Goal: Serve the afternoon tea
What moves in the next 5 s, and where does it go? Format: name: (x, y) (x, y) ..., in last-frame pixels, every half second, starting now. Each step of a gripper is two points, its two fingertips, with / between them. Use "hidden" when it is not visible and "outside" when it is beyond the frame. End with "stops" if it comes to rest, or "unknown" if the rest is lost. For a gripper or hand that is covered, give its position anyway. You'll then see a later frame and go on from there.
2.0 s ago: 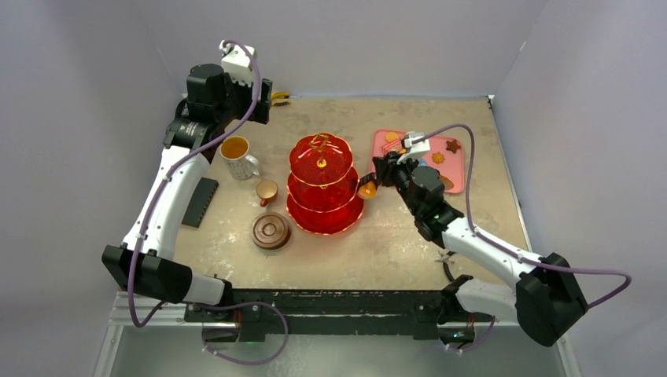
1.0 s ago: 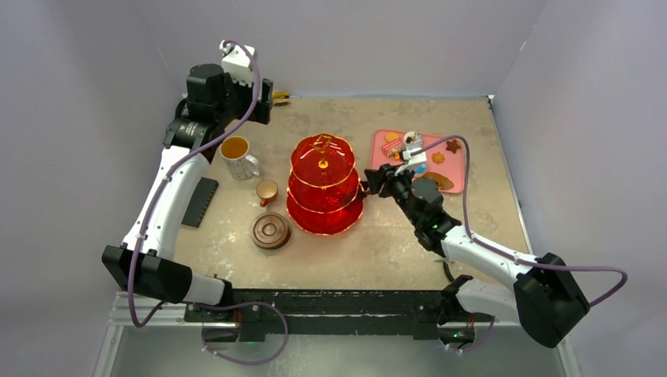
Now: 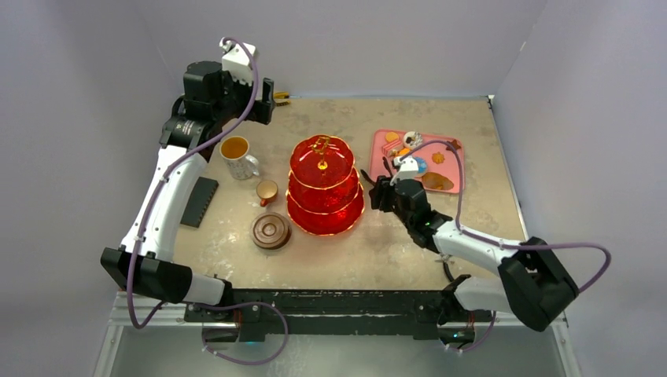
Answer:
black-tipped metal tongs: (387, 193) (386, 194) (385, 194) (384, 191) (386, 166) (393, 143) (394, 162) (387, 190) (386, 197) stops
robot's left gripper: (241, 92)/(274, 103) (243, 90)/(276, 102) (246, 88)/(279, 102) (253, 82)/(284, 101) (291, 88)/(310, 129) (361, 117)/(358, 156) (342, 104)/(350, 146) (318, 103)/(340, 144) (313, 106)/(336, 145) stops
robot's right gripper: (370, 191)/(385, 190) (371, 187)/(384, 186) (372, 189)/(383, 188) (378, 183)/(378, 183) (371, 151)/(371, 151) (378, 133)/(378, 133) (382, 171)/(382, 171) (380, 187)/(381, 187) (369, 177)/(394, 179) (375, 189)/(402, 192) (375, 187)/(402, 192)

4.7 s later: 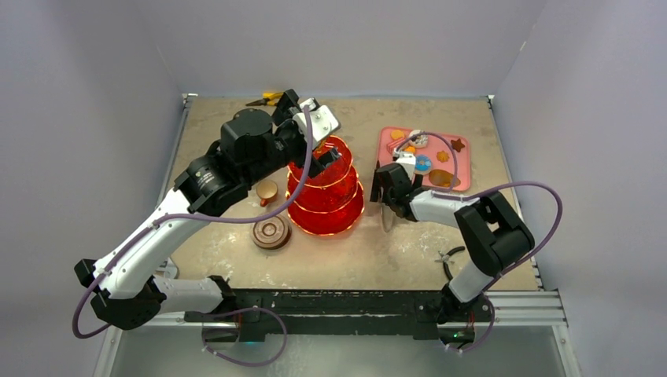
black-tipped metal tongs: (387, 197) (385, 196) (384, 195) (385, 195) (388, 195) (392, 196) (392, 196) (395, 188) (400, 177) (406, 172) (416, 174)
robot's left gripper: (310, 111)/(336, 147) (310, 110)/(336, 147) (309, 110)/(336, 147) (307, 104)/(334, 141) (307, 102)/(335, 139) (308, 101)/(336, 138) (308, 101)/(336, 138) (310, 102)/(337, 139) (310, 103)/(337, 140) (311, 99)/(338, 137) (316, 96)/(344, 133)
robot's right gripper: (378, 192)/(405, 196) (375, 185)/(401, 192) (378, 187)/(398, 192) (384, 182)/(399, 184) (388, 180)/(404, 182) (379, 187)/(404, 190) (380, 194)/(399, 199) (381, 196)/(391, 198) (390, 177)/(399, 178) (399, 171)/(412, 173) (409, 175)/(424, 177)

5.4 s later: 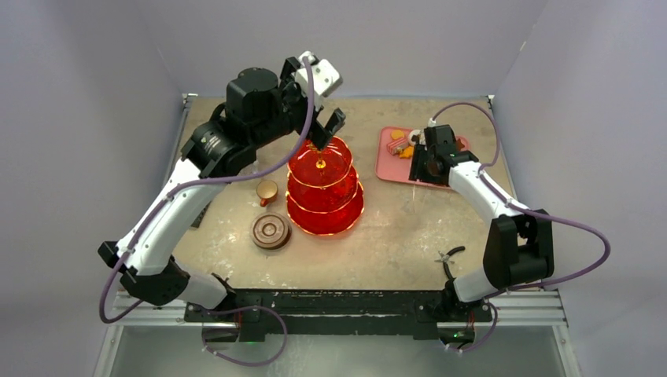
black-tipped metal tongs: (417, 178) (420, 183) (420, 186) (420, 186) (421, 186) (420, 188) (394, 196) (376, 225) (364, 237) (360, 234) (360, 233)
blue iced donut: hidden hidden hidden hidden hidden hidden (384, 172) (365, 200) (351, 213) (346, 213) (344, 213)
robot's right gripper: (414, 177)/(429, 179) (413, 183)/(432, 186) (411, 191)/(433, 195) (414, 181)/(433, 185) (418, 185)/(424, 186) (417, 185)/(423, 186) (391, 194)/(396, 194) (372, 224)/(378, 224) (359, 238)/(365, 237) (352, 229)/(357, 227) (350, 234)/(363, 230)

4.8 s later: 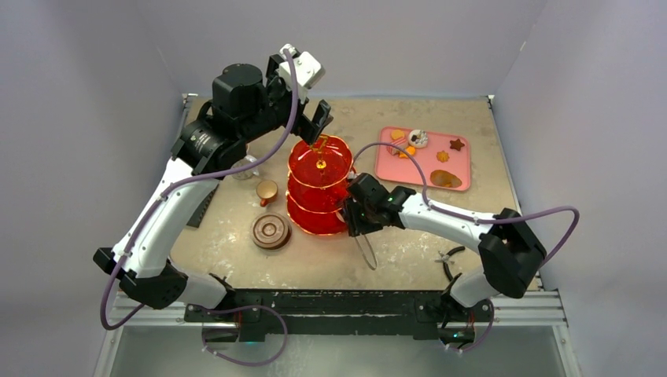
black-tipped metal tongs: (360, 233) (360, 233) (360, 235) (361, 239) (366, 241) (371, 234) (390, 208) (403, 190) stops
robot's left gripper: (303, 87)/(332, 116) (302, 86)/(331, 116) (302, 85)/(331, 115) (302, 85)/(331, 115) (301, 85)/(331, 114) (300, 85)/(330, 114) (296, 87)/(328, 115) (258, 78)/(292, 96) (228, 100)/(261, 110) (233, 102)/(264, 112) (234, 101)/(265, 111)
robot's right gripper: (351, 233)/(362, 230) (349, 233)/(363, 229) (350, 234)/(366, 230) (348, 234)/(366, 230) (351, 238)/(369, 234) (362, 227)/(375, 225) (385, 197)/(400, 198) (399, 185)/(412, 187) (396, 183)/(415, 186) (397, 173)/(423, 180) (394, 177)/(418, 184)

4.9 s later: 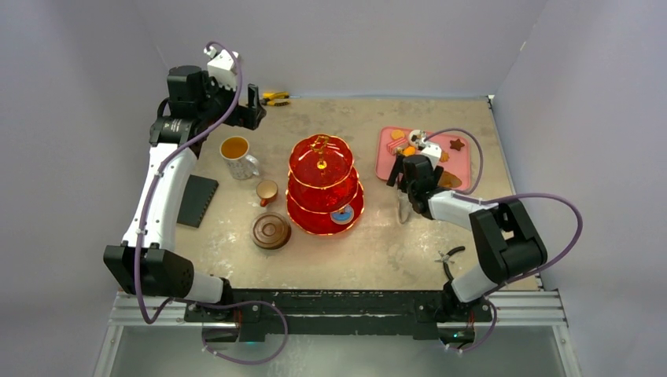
black-tipped metal tongs: (404, 188) (400, 183) (395, 176) (390, 176) (386, 182) (385, 182) (387, 180) (388, 177) (390, 176) stops
robot's right gripper: (395, 175)/(420, 183) (394, 179)/(411, 184) (388, 157)/(405, 159) (381, 167)/(401, 167) (385, 172)/(407, 173) (391, 167)/(402, 168) (390, 173)/(394, 173) (396, 168)/(396, 168) (402, 167)/(402, 167) (401, 166)/(404, 166) (392, 161)/(416, 164)

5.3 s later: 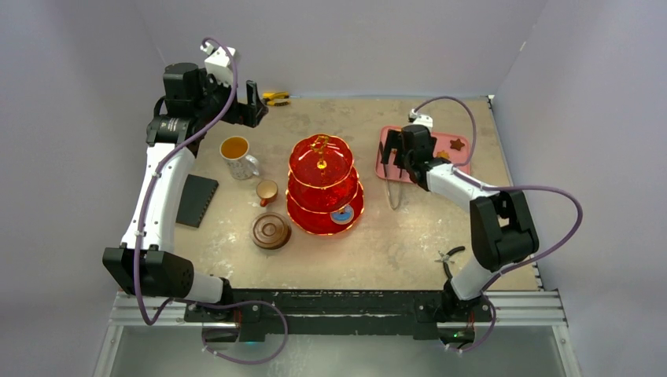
robot's right gripper: (387, 154)/(414, 159) (387, 162)/(414, 165) (376, 173)/(403, 174) (375, 174)/(401, 176) (376, 171)/(402, 174) (382, 164)/(407, 167) (387, 161)/(411, 164) (386, 164)/(410, 166) (390, 156)/(409, 159) stops

